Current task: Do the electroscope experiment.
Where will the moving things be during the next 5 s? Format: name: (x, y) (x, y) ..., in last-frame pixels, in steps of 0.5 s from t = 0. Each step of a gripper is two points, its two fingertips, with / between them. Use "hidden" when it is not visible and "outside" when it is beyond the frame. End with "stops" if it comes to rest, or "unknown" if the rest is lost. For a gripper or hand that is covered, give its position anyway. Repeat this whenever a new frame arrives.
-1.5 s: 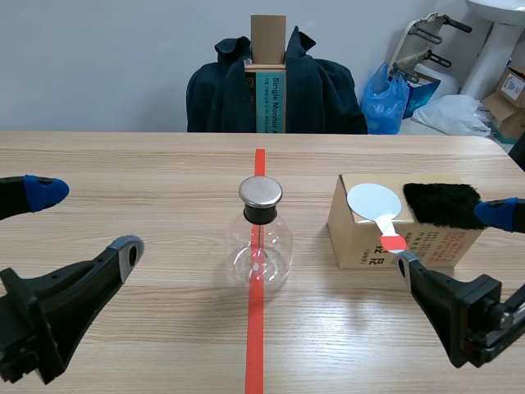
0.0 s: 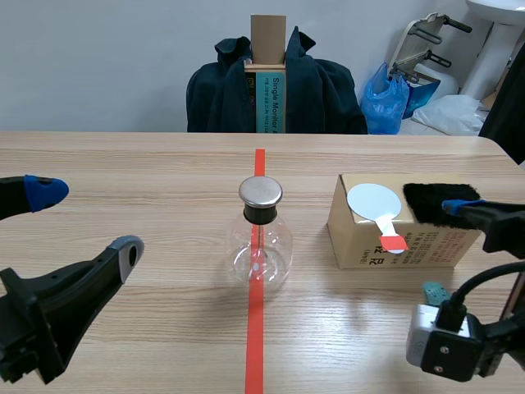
white round paddle with red-taped handle: (378, 212) (378, 212) (378, 212) (379, 205) (386, 183) (442, 124) hidden hidden (345, 101) (329, 156) (298, 174)
robot's left gripper: (59, 191)/(127, 236) (59, 191)/(127, 236) (59, 191)/(127, 236) (59, 191)/(127, 236) (59, 191)/(127, 236) (82, 224)/(101, 238) (121, 234)/(121, 234) (190, 249)/(190, 249) (201, 254)/(201, 254) stops
robot's right gripper: (426, 286)/(446, 212) (398, 260)/(419, 196) (384, 251)/(405, 187) (391, 224)/(393, 219) (395, 216)/(395, 215) (459, 149)/(460, 148) outside outside (391, 90)/(392, 88) (345, 193)/(345, 192) (323, 192)/(324, 191)

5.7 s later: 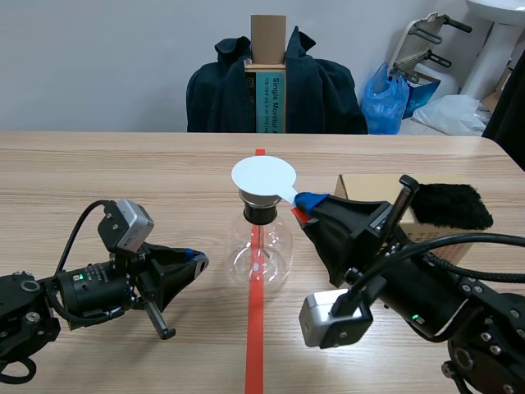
white round paddle with red-taped handle: (271, 184) (275, 184) (312, 170) (336, 164) (299, 178) (274, 188) (272, 190) (315, 166) (389, 122) (470, 100) (500, 126)
robot's left gripper: (202, 257)/(202, 257) (202, 257)/(202, 257) (202, 257)/(202, 257) (202, 257)/(202, 257) (202, 257)/(202, 257) (202, 257)/(202, 257) (202, 257)/(202, 257) (202, 257)/(202, 257) (202, 257)/(202, 257) (202, 258)/(202, 258) (116, 224)/(143, 287)
robot's right gripper: (300, 208)/(300, 206) (301, 209)/(301, 208) (341, 187)/(342, 186) (356, 183)/(357, 182) (319, 198)/(320, 197) (300, 212)/(300, 211) (300, 212)/(300, 211) (326, 194)/(327, 193) (404, 145)/(405, 144) (495, 131)/(496, 130) outside

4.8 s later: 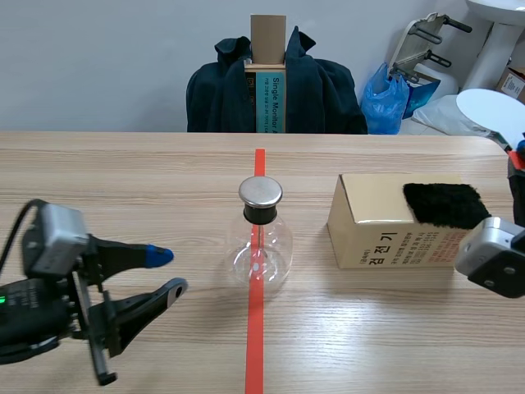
white round paddle with red-taped handle: (496, 123) (505, 131) (518, 116) (505, 145) (475, 193) (461, 211) (453, 213) (442, 215) (435, 216) (439, 215) (444, 214)
robot's left gripper: (171, 257)/(181, 276) (59, 234)/(98, 316) (51, 236)/(91, 317) (57, 242)/(94, 329) stops
robot's right gripper: (522, 152)/(523, 151) outside outside (523, 163)/outside (488, 224)/(489, 223) (472, 238)/(473, 237) (450, 244)/(451, 243) (462, 248)/(463, 247) (474, 246)/(474, 245) (460, 247)/(461, 246) (471, 251)/(472, 249)

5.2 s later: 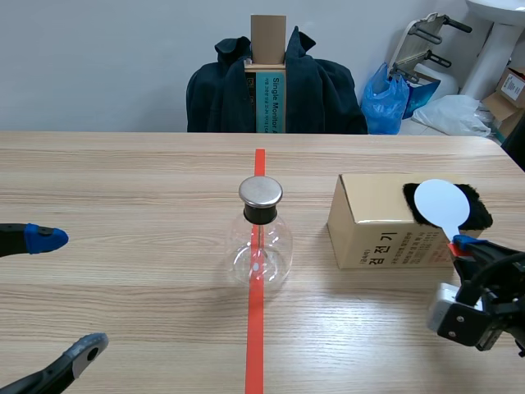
white round paddle with red-taped handle: (445, 213) (454, 207) (474, 188) (523, 112) hidden (466, 35) (403, 62) (331, 130) (330, 159) (320, 168) (291, 180)
robot's left gripper: (56, 241)/(94, 328) (56, 241)/(94, 328) (56, 241)/(94, 328) (70, 247)/(105, 328) (154, 261)/(156, 264) (220, 259)/(220, 259) (221, 254)/(221, 254) (219, 254)/(219, 254) stops
robot's right gripper: (457, 247)/(458, 245) (468, 235)/(468, 234) (490, 227)/(491, 226) outside outside outside (407, 79)/(408, 78) (344, 159)/(345, 158) (350, 195)/(351, 194) (345, 190)/(346, 189) (315, 205)/(316, 204)

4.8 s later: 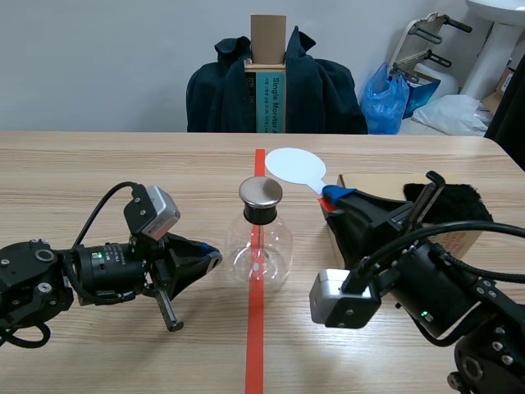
white round paddle with red-taped handle: (301, 173) (275, 190) (270, 199) (288, 186) (314, 171) (309, 174) (287, 184) (275, 190) (303, 178) (331, 166) (318, 169)
robot's right gripper: (326, 198)/(326, 197) (305, 215)/(305, 213) (298, 226)/(298, 225) (313, 211)/(313, 210) (341, 190)/(342, 189) (327, 197)/(327, 196) (304, 213)/(304, 211) (300, 216)/(300, 215) (318, 202)/(318, 201) (352, 186)/(352, 185) (345, 189)/(345, 188)

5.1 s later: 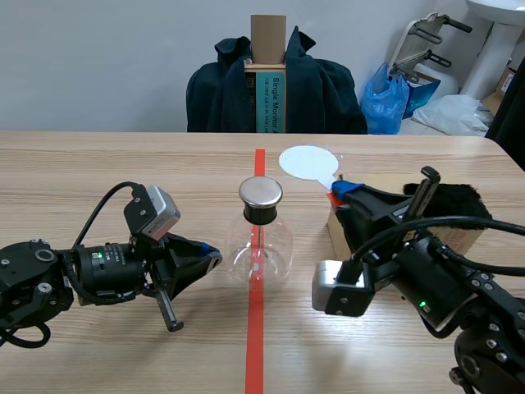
white round paddle with red-taped handle: (313, 171) (287, 183) (283, 185) (283, 185) (288, 182) (317, 170) (319, 169) (302, 176) (293, 180) (294, 179) (321, 166)
robot's right gripper: (337, 192)/(337, 191) (311, 208)/(311, 207) (311, 208)/(311, 207) (311, 208)/(311, 207) (311, 208)/(311, 207) (341, 190)/(341, 189) (352, 186)/(352, 185) (319, 201)/(319, 200) (309, 208)/(309, 207) (320, 200)/(321, 199) (354, 184)/(354, 183)

